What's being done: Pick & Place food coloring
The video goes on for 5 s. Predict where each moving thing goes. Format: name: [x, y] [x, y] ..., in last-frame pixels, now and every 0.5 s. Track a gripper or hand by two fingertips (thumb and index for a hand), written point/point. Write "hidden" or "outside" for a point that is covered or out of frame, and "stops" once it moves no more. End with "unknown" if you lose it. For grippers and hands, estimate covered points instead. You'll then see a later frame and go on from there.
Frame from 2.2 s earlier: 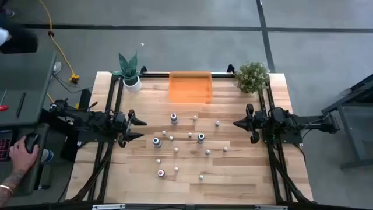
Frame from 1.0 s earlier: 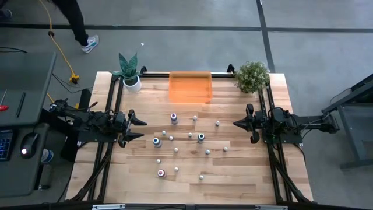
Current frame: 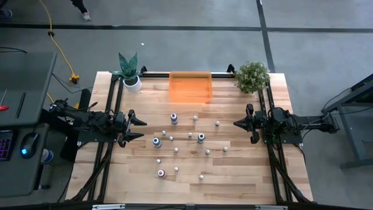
robot's right gripper: [233, 124]/[233, 124] [233, 124]/[233, 124] [234, 124]/[234, 124] [230, 115]/[230, 115] [228, 115]/[228, 115] [225, 118]/[225, 118] [224, 119]/[224, 119] [222, 122]/[223, 120] [219, 124]/[223, 116] [218, 125]/[224, 118] [216, 124]/[223, 119]

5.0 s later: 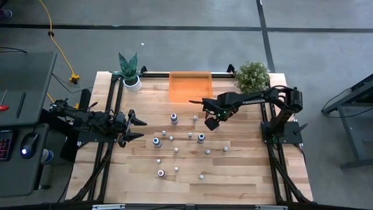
robot's right gripper: [216, 124]/[223, 119] [215, 125]/[221, 120] [216, 124]/[220, 122] [217, 124]/[219, 123] [216, 122]/[217, 121] [203, 111]/[205, 110] [196, 95]/[198, 94] [198, 85]/[200, 83] [203, 87]/[205, 85] [205, 90]/[206, 89] [205, 94]/[207, 93]

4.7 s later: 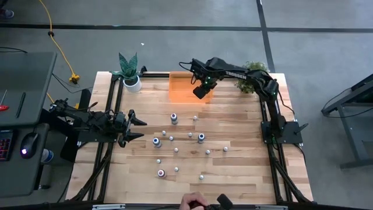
hand on the right: [203, 208]/[208, 204] [201, 206]/[207, 204] [200, 206]/[207, 203] [201, 205]/[207, 203] [201, 205]/[207, 203] [200, 206]/[206, 204] [197, 208]/[204, 207] [195, 209]/[202, 209] outside outside outside
robot's right gripper: [206, 92]/[208, 91] [206, 97]/[207, 95] [207, 97]/[209, 95] [205, 98]/[207, 96] [205, 98]/[207, 96] [204, 99]/[208, 95] [201, 96]/[206, 92] [197, 84]/[201, 80] [198, 82]/[202, 77] [218, 94]/[220, 87] [241, 124]/[243, 117]

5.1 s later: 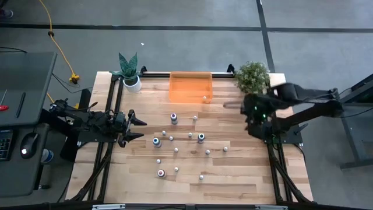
robot's right gripper: [245, 132]/[245, 125] [240, 150]/[240, 144] [234, 152]/[231, 146] [228, 151]/[225, 144] stops

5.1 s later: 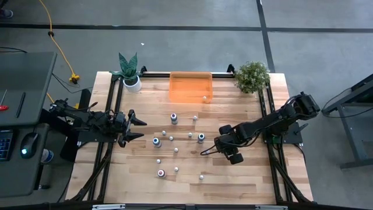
robot's right gripper: [226, 151]/[225, 147] [226, 151]/[225, 149] [221, 145]/[220, 143] [210, 120]/[210, 118] [197, 98]/[198, 95] [194, 80]/[195, 78] [202, 82]/[203, 80] [205, 89]/[206, 88] [205, 94]/[206, 93] stops

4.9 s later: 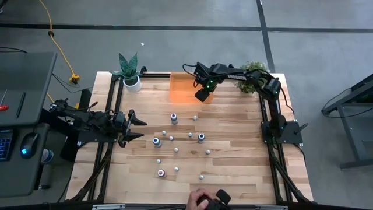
hand on the right: [207, 201]/[215, 199] [211, 204]/[217, 199] [220, 209]/[228, 207] outside outside outside outside outside outside outside outside
robot's right gripper: [204, 95]/[207, 92] [204, 92]/[207, 89] [202, 83]/[204, 79] [200, 77]/[202, 71] [193, 81]/[193, 75] [187, 99]/[187, 93] [196, 114]/[197, 109] [196, 118]/[196, 113] stops

